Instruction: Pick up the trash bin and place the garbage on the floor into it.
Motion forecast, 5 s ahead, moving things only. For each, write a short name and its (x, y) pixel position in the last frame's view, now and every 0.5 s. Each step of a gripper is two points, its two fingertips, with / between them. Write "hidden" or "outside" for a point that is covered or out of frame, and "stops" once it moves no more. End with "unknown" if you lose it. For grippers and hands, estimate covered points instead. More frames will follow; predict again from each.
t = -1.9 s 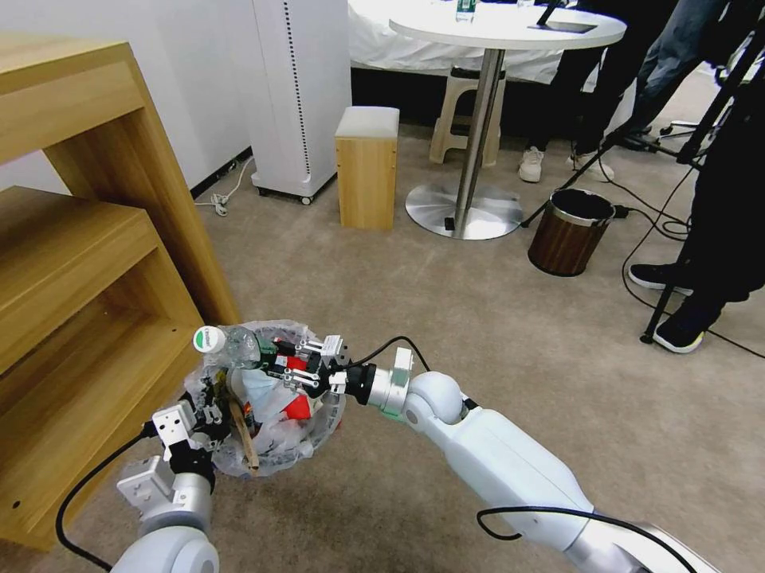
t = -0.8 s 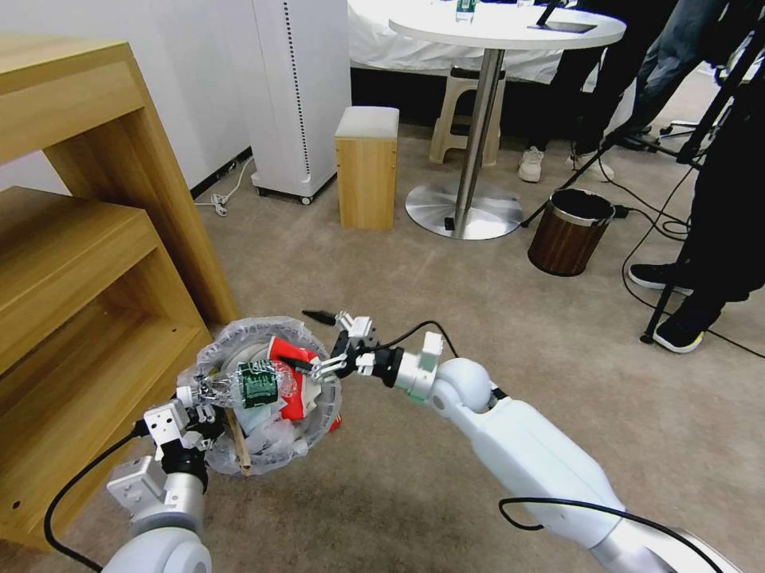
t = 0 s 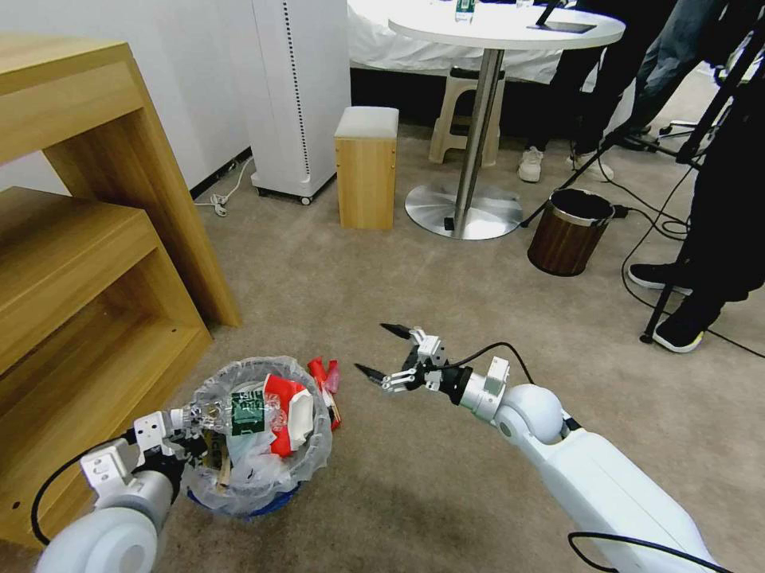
blue trash bin with plastic liner: (259, 436) (265, 433) (245, 429) (225, 424) (206, 419) (203, 419) (201, 419) (164, 423) (149, 430) (166, 429) (176, 428)
clear plastic bottle with green label: (228, 414) (234, 409) (213, 405) (192, 401) (171, 396) (169, 396) (168, 396) (128, 400) (114, 408) (133, 407) (143, 405)
red snack wrapper: (325, 393) (325, 393) (325, 393) (325, 393) (325, 393) (322, 419) (319, 445) stops
robot's left gripper: (201, 422)/(201, 422) (210, 418)/(210, 418) (215, 417)/(216, 416) (190, 411)/(190, 411) (146, 406)/(147, 406) (147, 404)/(147, 404) (147, 407)/(148, 406) (95, 414)/(95, 414) (78, 422)/(79, 421) (107, 419)/(108, 418) (115, 419)/(116, 419)
robot's right gripper: (386, 327)/(359, 366) (404, 357)/(371, 365) (382, 356)/(349, 362) (386, 358)/(354, 369) (388, 363)/(357, 375) (389, 366)/(358, 378) (388, 365)/(357, 377) (391, 369)/(359, 381) (383, 378)/(351, 389) (344, 392)/(311, 400) (347, 429)/(312, 436)

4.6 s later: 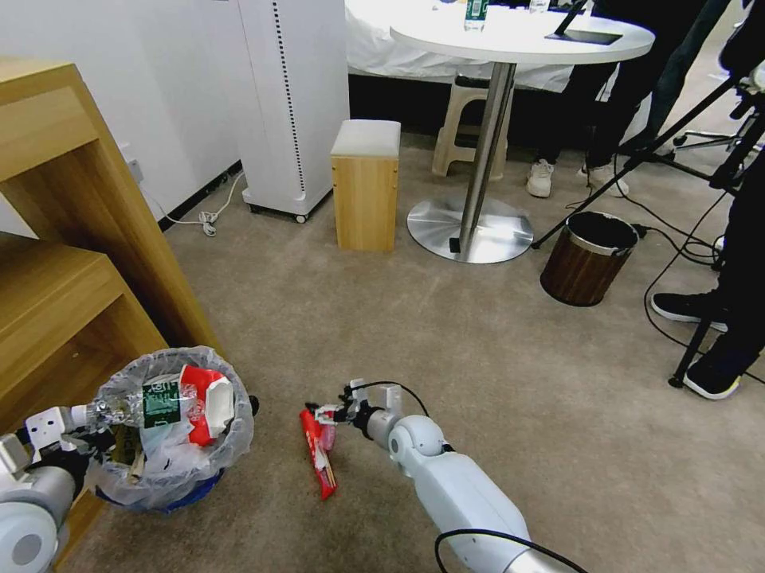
blue trash bin with plastic liner: (171, 429) (177, 428) (184, 427) (190, 426) (192, 426) (197, 427) (202, 425) stops
clear plastic bottle with green label: (137, 406) (145, 405) (152, 404) (159, 404) (161, 404) (166, 405) (171, 403) stops
red snack wrapper: (319, 450) (320, 450) (320, 450) (320, 450) (320, 448) (320, 448) (320, 448) (320, 448) (321, 446) (324, 437) (326, 428)
robot's left gripper: (110, 419)/(111, 419) (117, 418)/(118, 418) (125, 414)/(125, 414) (130, 414)/(131, 414) (129, 415)/(129, 415) (137, 417)/(137, 416) (140, 413)/(141, 413) stops
robot's right gripper: (340, 402)/(306, 409) (342, 428)/(308, 435) (349, 430)/(321, 438) (340, 423)/(329, 427) (320, 409)/(320, 409) (327, 390)/(327, 390) (335, 430)/(317, 436) (352, 427)/(320, 440) (339, 418)/(308, 434) (342, 432)/(320, 446) (336, 424)/(331, 427)

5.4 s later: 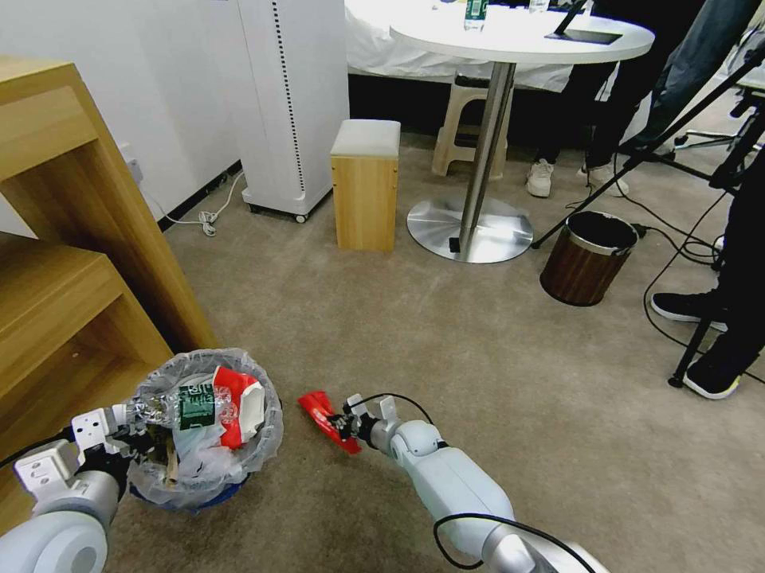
blue trash bin with plastic liner: (204, 430) (209, 427) (215, 432) (235, 427) (237, 442) (238, 456) (245, 460) stops
clear plastic bottle with green label: (176, 407) (178, 407) (185, 412) (204, 408) (209, 419) (213, 430) (220, 434) (222, 428) stops
red snack wrapper: (329, 421) (293, 384) (257, 350) (209, 389) (218, 407) (226, 425) (232, 429) (234, 431) (235, 436) stops
robot's left gripper: (144, 416)/(144, 416) (149, 417)/(149, 417) (159, 419)/(160, 419) (178, 413)/(179, 412) (179, 417)/(179, 417) (184, 436)/(185, 435) (198, 450)/(198, 450) (192, 452)/(202, 446) (146, 428)/(193, 414) (153, 367)/(219, 366) (169, 363)/(233, 367)
robot's right gripper: (329, 418)/(329, 418) (296, 381)/(296, 382) (259, 353)/(259, 353) (223, 393)/(223, 393) (243, 389)/(235, 402) (280, 316)/(257, 352) (334, 266)/(306, 302) (357, 263)/(325, 293) (426, 271)/(389, 294) (525, 314)/(477, 324) (567, 345)/(513, 354)

